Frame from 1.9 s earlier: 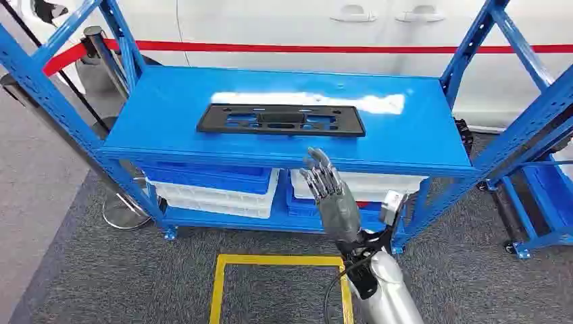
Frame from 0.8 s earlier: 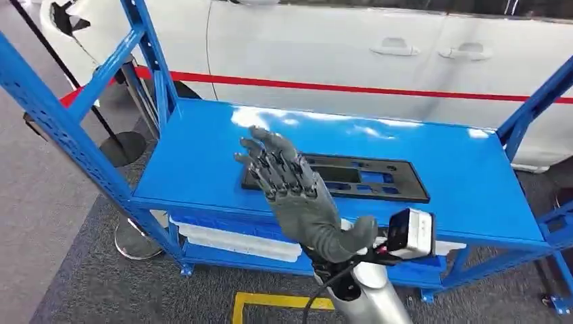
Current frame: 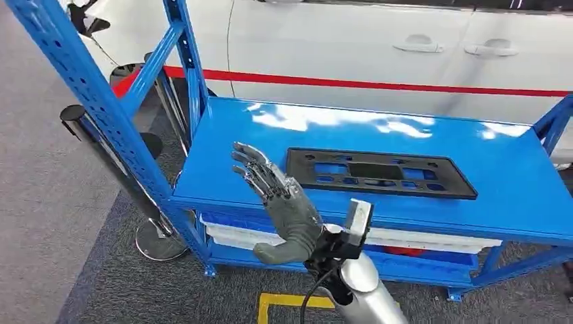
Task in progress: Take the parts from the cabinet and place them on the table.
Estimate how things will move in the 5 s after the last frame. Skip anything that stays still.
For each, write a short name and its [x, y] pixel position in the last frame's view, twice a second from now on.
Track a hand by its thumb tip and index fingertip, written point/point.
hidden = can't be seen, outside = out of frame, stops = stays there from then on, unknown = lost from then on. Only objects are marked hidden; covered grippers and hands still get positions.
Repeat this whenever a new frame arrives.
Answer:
black plastic license plate holder: [380, 173] [382, 176] [384, 176] [385, 183] [384, 185] [384, 187] [385, 189] [385, 191] [383, 191] [379, 191] [387, 190]
right robot hand: [255, 250]/[235, 144] [233, 235]/[239, 152] [229, 233]/[226, 164] [234, 241]/[227, 176] [255, 231]/[245, 174] [278, 216]/[264, 167] [291, 205]/[276, 162] [292, 202]/[278, 163] [294, 198]/[282, 162] [304, 194]/[290, 160] [311, 191]/[300, 158]

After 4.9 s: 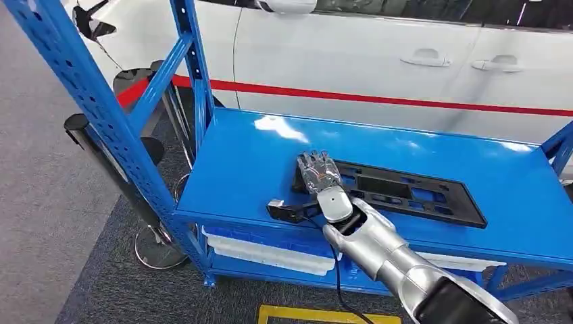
black plastic license plate holder: [389, 191] [381, 188] [392, 189] [393, 184] [396, 189] [422, 143] [453, 84] [421, 37] [365, 33] [356, 62] [372, 61]
right robot hand: [310, 192]/[298, 158] [318, 189]/[305, 158] [322, 187]/[309, 158] [322, 184]/[308, 160] [326, 184]/[312, 159] [345, 129]/[335, 101] [369, 59]/[361, 29] [366, 20]/[368, 0] [357, 20]/[366, 2] [376, 36]/[377, 10] [409, 34]/[400, 24]

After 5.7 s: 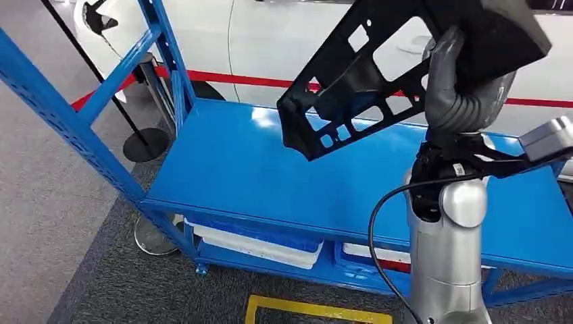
black plastic license plate holder: [396, 59] [383, 68] [363, 82] [329, 125] [298, 175] [292, 192] [294, 194] [305, 184] [319, 176] [321, 189] [316, 189]
right robot hand: [456, 30]/[433, 43] [442, 36]/[421, 49] [415, 48]/[397, 63] [381, 91]/[363, 103] [353, 134]/[335, 146] [345, 152]/[326, 162] [344, 157]/[327, 165] [352, 153]/[337, 159] [363, 151]/[350, 155] [363, 165]/[351, 171] [360, 170]/[346, 175]

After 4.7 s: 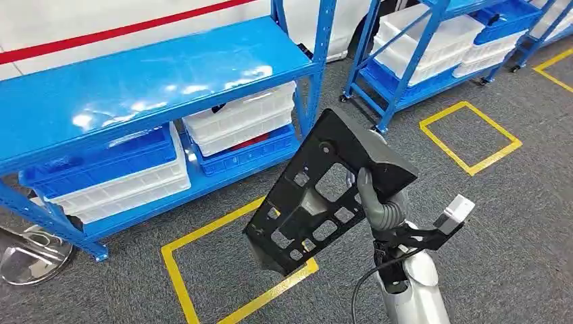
black plastic license plate holder: [322, 194] [311, 186] [307, 180] [330, 187] [353, 194] [366, 197] [376, 201] [384, 202] [387, 198] [388, 195] [388, 192]
right robot hand: [363, 171]/[352, 177] [358, 169]/[343, 173] [360, 173]/[344, 169] [392, 201]/[385, 164] [424, 229]/[427, 159] [443, 242]/[449, 159] [483, 253]/[474, 175] [530, 284]/[501, 205] [549, 302]/[511, 222] [555, 306]/[513, 225] [559, 309]/[514, 229]

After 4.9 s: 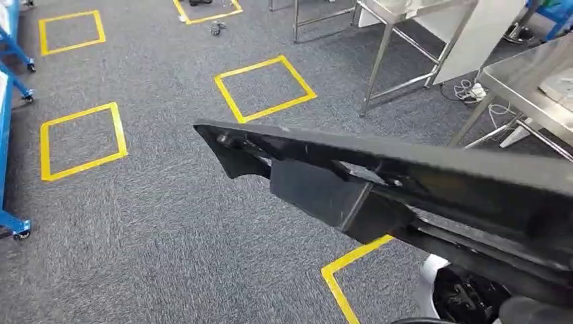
black plastic license plate holder: [389, 192] [387, 195] [384, 190] [383, 183] [380, 177] [378, 174] [376, 178] [378, 171] [386, 156] [382, 159] [375, 155]
right robot hand: [560, 309]/[515, 228] [555, 311]/[510, 233] [558, 302]/[510, 233] [562, 289]/[506, 227] [563, 277]/[499, 222] [560, 276]/[494, 220] [557, 274]/[482, 222] [558, 262]/[473, 206] [546, 233]/[466, 179] [524, 222]/[453, 178] [512, 207]/[445, 171]

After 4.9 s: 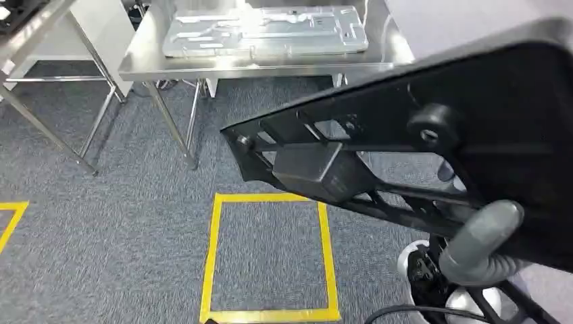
black plastic license plate holder: [376, 156] [372, 152] [371, 153] [369, 154] [369, 153] [371, 153] [371, 150] [366, 148] [369, 143] [362, 149] [356, 150]
right robot hand: [514, 209]/[446, 172] [505, 200]/[440, 167] [494, 200]/[435, 167] [483, 200]/[429, 168] [482, 198]/[428, 167] [488, 200]/[432, 168] [486, 199]/[431, 168] [479, 198]/[426, 167] [483, 195]/[427, 165] [475, 200]/[424, 168] [467, 202]/[418, 170]

